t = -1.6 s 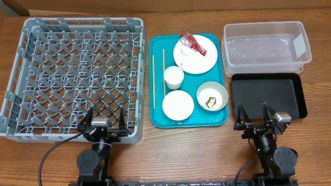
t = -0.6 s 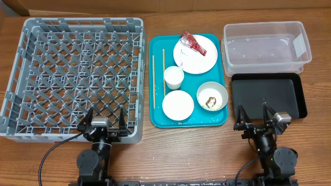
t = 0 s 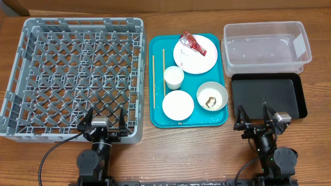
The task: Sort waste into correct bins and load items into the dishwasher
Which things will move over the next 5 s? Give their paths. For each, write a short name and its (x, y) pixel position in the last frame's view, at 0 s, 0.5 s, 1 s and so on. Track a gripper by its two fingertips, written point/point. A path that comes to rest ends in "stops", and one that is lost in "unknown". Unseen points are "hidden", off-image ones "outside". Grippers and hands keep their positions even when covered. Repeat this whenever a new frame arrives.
red wrapper: (193, 43) (193, 43) (193, 43) (193, 43) (193, 43) (193, 43) (193, 43) (192, 42) hidden hidden (257, 53)
crumpled white napkin: (192, 55) (192, 55) (192, 55) (192, 55) (192, 55) (192, 55) (192, 55) (193, 54) (220, 49) (252, 46) (244, 58)
left gripper: (92, 108)/(122, 108) (89, 106)/(121, 106) (86, 104)/(120, 105) (68, 86)/(111, 89) (77, 63)/(107, 76) (108, 53)/(108, 78) (113, 52)/(113, 75) stops
right gripper: (240, 105)/(265, 104) (243, 103)/(270, 101) (246, 102)/(274, 99) (253, 77)/(287, 72) (228, 43)/(251, 48) (196, 36)/(201, 53) (190, 40)/(192, 58) (191, 42)/(194, 55) (218, 40)/(222, 48) (251, 35)/(258, 44) (240, 34)/(257, 50)

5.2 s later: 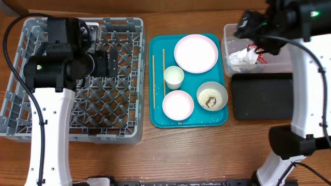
grey bowl: (212, 96) (212, 96) (212, 97) (214, 97) (226, 90) (245, 82) (250, 85) (256, 88) (258, 90) (260, 90) (252, 70)
white rice: (210, 99) (210, 99) (211, 100) (212, 100) (225, 92) (243, 86) (250, 96) (255, 106) (255, 107) (255, 106) (255, 102)
brown food scrap: (210, 102) (210, 102) (211, 102) (213, 102) (226, 92) (244, 85) (252, 96) (261, 106) (265, 107) stops
right gripper: (238, 32)/(256, 49) (195, 67)/(213, 76) (199, 81)/(209, 88) (201, 90)/(207, 95) (212, 82)/(218, 86) (233, 72)/(239, 77) (247, 79)/(250, 84) (260, 86)/(261, 90) (264, 86)/(265, 90) (266, 85)/(267, 89) (250, 69)/(251, 74)

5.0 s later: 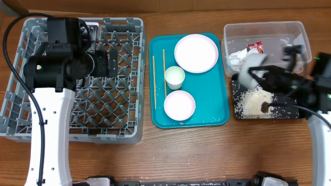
grey bowl: (252, 70) (221, 83) (217, 91) (211, 92) stops
white cup: (175, 78) (175, 78) (175, 78) (175, 78) (176, 81) (177, 64) (185, 52) (188, 49) (170, 52) (164, 51) (163, 51)
left gripper: (113, 52)/(113, 75) (113, 52)/(113, 75) (113, 52)/(113, 75) (113, 52)/(113, 75) (113, 52)/(113, 75) (113, 52)/(113, 75) (131, 51)/(127, 65) (160, 49)/(149, 64) (167, 46)/(165, 66) (166, 48)/(161, 65) (164, 46)/(159, 64)
right gripper: (250, 69)/(251, 74) (209, 83)/(215, 87) (205, 92)/(210, 95) (193, 66)/(196, 76) (183, 75)/(185, 85) (185, 60)/(186, 70) (198, 47)/(198, 58) (203, 43)/(204, 56) (184, 45)/(185, 57) (178, 45)/(179, 58) (177, 45)/(178, 58)

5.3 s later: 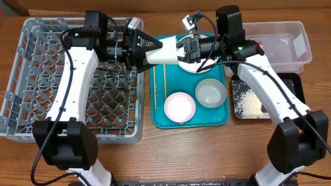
white cup: (162, 51) (162, 51) (161, 50) (161, 48) (161, 47) (152, 48) (120, 72) (117, 122) (121, 123) (125, 125) (125, 125)
left gripper: (162, 44)/(157, 64) (157, 42)/(151, 62) (157, 41)/(152, 61) (156, 41)/(151, 60) (155, 41)/(149, 58) (147, 43)/(141, 58) (117, 60)/(111, 75) (127, 109)/(108, 117) (130, 102)/(112, 110) (133, 94)/(116, 102) (176, 72)/(174, 88)
right gripper: (177, 45)/(178, 57) (177, 45)/(178, 57) (175, 43)/(176, 56) (175, 43)/(176, 54) (174, 43)/(176, 52) (188, 36)/(191, 44) (194, 44)/(204, 55) (196, 49)/(210, 60) (200, 48)/(215, 59) (204, 47)/(220, 58) (243, 56)/(250, 67)

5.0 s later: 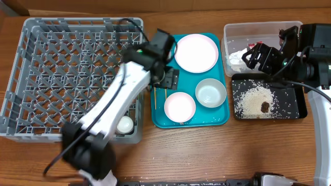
small pink bowl: (180, 107) (180, 105) (182, 101) (175, 103) (132, 71) (89, 38) (96, 43) (102, 41) (108, 45) stops
left gripper: (176, 72)/(174, 88) (178, 90)/(173, 98) (178, 91)/(174, 98) (171, 93)/(168, 98) (130, 66)/(126, 71) (89, 39)/(85, 43) (95, 44)/(91, 48) (101, 43)/(98, 47) (106, 47)/(102, 51) stops

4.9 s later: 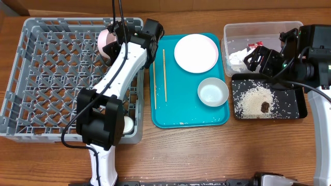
grey bowl: (213, 92) (213, 92) (213, 92) (213, 92) (213, 92) (213, 92) (213, 92) (198, 90) (162, 85) (125, 80) (103, 77)
small pink bowl: (108, 44) (110, 44) (112, 46) (121, 51) (127, 58) stops
left gripper: (107, 46)/(103, 50) (109, 48)/(105, 52) (110, 48)/(106, 51) (120, 52)/(116, 58) (147, 52)/(143, 64) (184, 53)/(181, 67) (198, 75)/(193, 83) (192, 86)/(186, 92) (156, 82)/(151, 87) (120, 77)/(115, 82) (99, 74)/(94, 79)

